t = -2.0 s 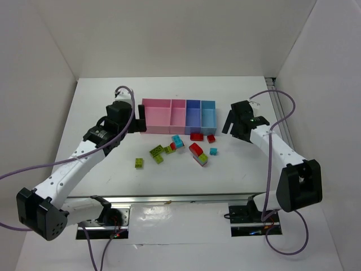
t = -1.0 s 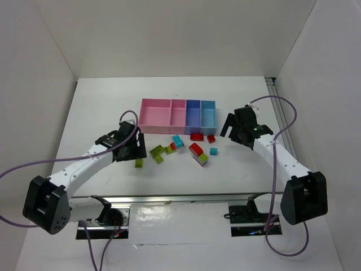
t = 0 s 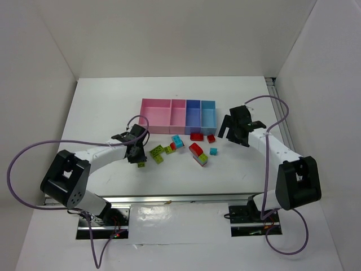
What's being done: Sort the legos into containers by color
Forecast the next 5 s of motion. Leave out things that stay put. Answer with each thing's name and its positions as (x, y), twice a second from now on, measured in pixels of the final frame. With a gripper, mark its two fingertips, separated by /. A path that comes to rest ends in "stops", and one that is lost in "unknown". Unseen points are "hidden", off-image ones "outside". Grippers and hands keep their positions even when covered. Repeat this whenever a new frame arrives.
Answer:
lime green brick: (141, 163) (147, 135) (155, 124) (157, 119) (157, 119) (157, 119) hidden (157, 119) stops
long lime green brick: (156, 151) (156, 151) (156, 151) (156, 151) (156, 151) (155, 150) (152, 148) hidden hidden (147, 107) (147, 107)
robot's left gripper: (139, 161)/(142, 161) (145, 132)/(149, 131) (150, 117)/(165, 115) (147, 136)/(161, 137) (150, 150)/(163, 152) (150, 150)/(160, 151) (152, 137)/(158, 138) (156, 109)/(162, 109) (146, 119)/(163, 118) (146, 158)/(162, 159) (152, 165)/(166, 161)
robot's right gripper: (222, 137)/(240, 143) (225, 133)/(243, 140) (231, 128)/(249, 136) (231, 132)/(249, 140) (229, 133)/(247, 142) stops

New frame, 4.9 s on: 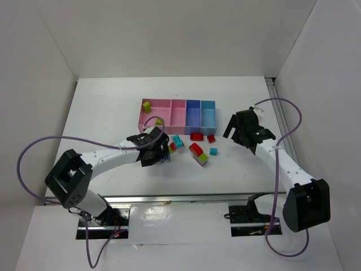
small lime green brick: hidden hidden (161, 159) (160, 160) hidden (159, 112) hidden hidden (161, 111) hidden hidden
rounded teal brick: (178, 141) (178, 141) (178, 141) (178, 141) (178, 141) (178, 141) (178, 141) (178, 141) (179, 141) (174, 137) (179, 125)
sloped lime green brick: (169, 150) (169, 150) (169, 150) (169, 150) (169, 150) (169, 150) (169, 150) (169, 149) (169, 148) (165, 142) hidden
curved red brick: (176, 146) (176, 146) (176, 146) (176, 146) (176, 146) (176, 146) (176, 146) (176, 145) (177, 145) (176, 139) (186, 129)
white brick: (180, 149) (180, 149) (180, 149) (180, 149) (180, 149) (180, 149) (180, 149) (181, 149) (181, 148) (177, 143) (188, 131)
robot's left gripper: (152, 164)/(167, 160) (153, 164)/(164, 160) (155, 160)/(168, 155) (157, 160)/(163, 158) (156, 144)/(162, 141) (155, 113)/(161, 110) (155, 114)/(170, 111) (169, 138)/(185, 136) (171, 142)/(184, 140) (171, 140)/(178, 139) (174, 123)/(181, 124)
robot's right gripper: (228, 134)/(246, 142) (228, 135)/(246, 142) (226, 136)/(244, 143) (225, 136)/(243, 143) (225, 135)/(243, 142) (227, 134)/(246, 141) (230, 133)/(248, 139) (227, 135)/(245, 142) (227, 135)/(245, 142) (226, 135)/(245, 141) (212, 119)/(228, 122)

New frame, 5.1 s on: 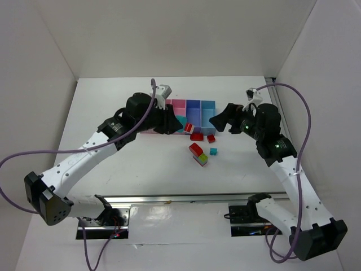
rounded teal brick: (180, 123) (177, 117) (179, 120) (180, 121) (180, 120) (179, 119) (177, 120) (177, 121) (174, 113) (176, 110) (174, 112)
sloped lime green brick: hidden (178, 127) (180, 133) (181, 134) (181, 133) (180, 132) (178, 132) (178, 134) (190, 140) (206, 128) hidden
curved red brick: (187, 128) (183, 121) (186, 125) (186, 126) (186, 125) (185, 124) (183, 125) (183, 126) (195, 134) (209, 123) hidden
robot's left gripper: (175, 123)/(181, 125) (175, 118)/(178, 116) (176, 122)/(179, 119) (177, 124)/(181, 120) (177, 122)/(181, 119) (175, 121)/(179, 117) (174, 121)/(177, 118) (173, 122)/(177, 119) (171, 114)/(175, 111) (175, 109)/(180, 108) (172, 111)/(177, 110)
robot's right gripper: (211, 119)/(226, 119) (208, 132)/(222, 123) (204, 134)/(217, 123) (182, 138)/(193, 123) (181, 127)/(189, 119) (181, 128)/(189, 119) (180, 128)/(184, 122) (180, 130)/(185, 124) (193, 136)/(198, 131) (214, 122)/(222, 120) (221, 115)/(229, 114)

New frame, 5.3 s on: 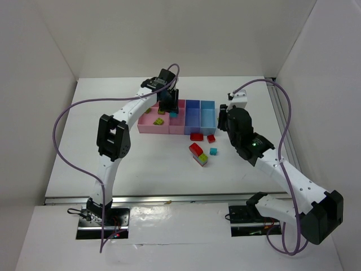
rounded teal brick: (173, 113) (177, 118) (180, 123) stops
sloped lime green brick: hidden hidden (205, 116) (195, 113) (191, 114) (190, 117) (190, 117) (191, 117) (186, 114) (170, 108) (154, 113)
curved red brick: hidden hidden (208, 111) (200, 106) (197, 105) (194, 109) (194, 109) (194, 107) (200, 99) (217, 90) (222, 93)
white brick: hidden hidden hidden (202, 112) (201, 111) (198, 114) (198, 115) (198, 113) (204, 105) (217, 97) (222, 100)
robot's left gripper: (171, 112)/(176, 112) (169, 112)/(181, 112) (178, 116)/(188, 116) (176, 119)/(179, 121) (183, 117)/(183, 120) (189, 114)/(188, 117) (192, 119)/(191, 121) (191, 121)/(191, 122) (193, 121)/(193, 122) (164, 112)/(167, 111) (153, 115)/(161, 113)
robot's right gripper: (221, 114)/(229, 114) (219, 113)/(227, 113) (204, 107)/(212, 107) (202, 105)/(207, 105) (197, 106)/(199, 106) (196, 109)/(197, 108) (196, 109)/(197, 108) (196, 108)/(197, 108) (195, 96)/(198, 96) (223, 89)/(229, 91) (223, 93)/(229, 96)

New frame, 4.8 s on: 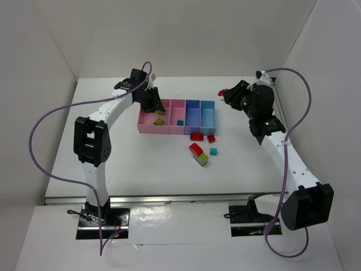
sloped lime green brick: (160, 111) (157, 117) (164, 123) stops
curved red brick: (223, 93) (217, 97) (205, 105) (200, 111) (197, 114) (196, 112) (196, 110) (195, 108) stops
white brick: (223, 99) (218, 103) (208, 110) (204, 116) (201, 118) (199, 118) (199, 117) (198, 114) (197, 110) (196, 110) (197, 114)
robot's left gripper: (158, 112)/(163, 111) (151, 116)/(164, 114) (153, 108)/(166, 108) (171, 102)/(176, 102) (190, 111)/(190, 113) (195, 116)/(195, 117) (196, 117)/(196, 117) (195, 116)/(195, 117) (192, 113)/(192, 113) stops
robot's right gripper: (224, 92)/(230, 94) (218, 95)/(224, 97) (207, 102)/(213, 103) (201, 110)/(204, 109) (197, 113)/(198, 112) (195, 113)/(196, 112) (195, 112)/(196, 111) (195, 111)/(196, 110) (196, 112)/(198, 111) (197, 109)/(198, 108) (198, 113)/(199, 112)

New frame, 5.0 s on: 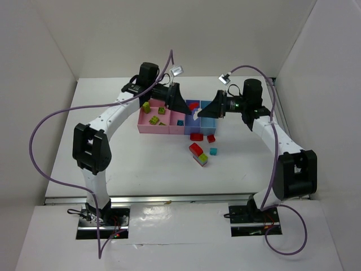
curved red brick: (193, 106) (190, 108) (191, 112) (190, 112) (192, 118) stops
white brick: (197, 114) (211, 113) (221, 110) (214, 110) (208, 111) (207, 114) (208, 114) (208, 113) (208, 113) (208, 113) hidden
robot's left gripper: (191, 112)/(191, 113) (186, 105)/(189, 105) (186, 116)/(191, 116) (187, 112)/(193, 112) (185, 114)/(196, 114) (183, 103)/(194, 102) (173, 113)/(184, 113) (172, 117)/(183, 118) (172, 121)/(183, 122) (171, 125)/(182, 127) (161, 119)/(172, 120)
robot's right gripper: (198, 114)/(199, 113) (215, 114)/(219, 116) (221, 106)/(227, 108) (211, 107)/(217, 108) (205, 108)/(212, 109) (208, 101)/(220, 102) (215, 130)/(228, 132) (208, 145)/(223, 146) (210, 152)/(222, 153) (212, 152)/(219, 153) (206, 126)/(213, 126)

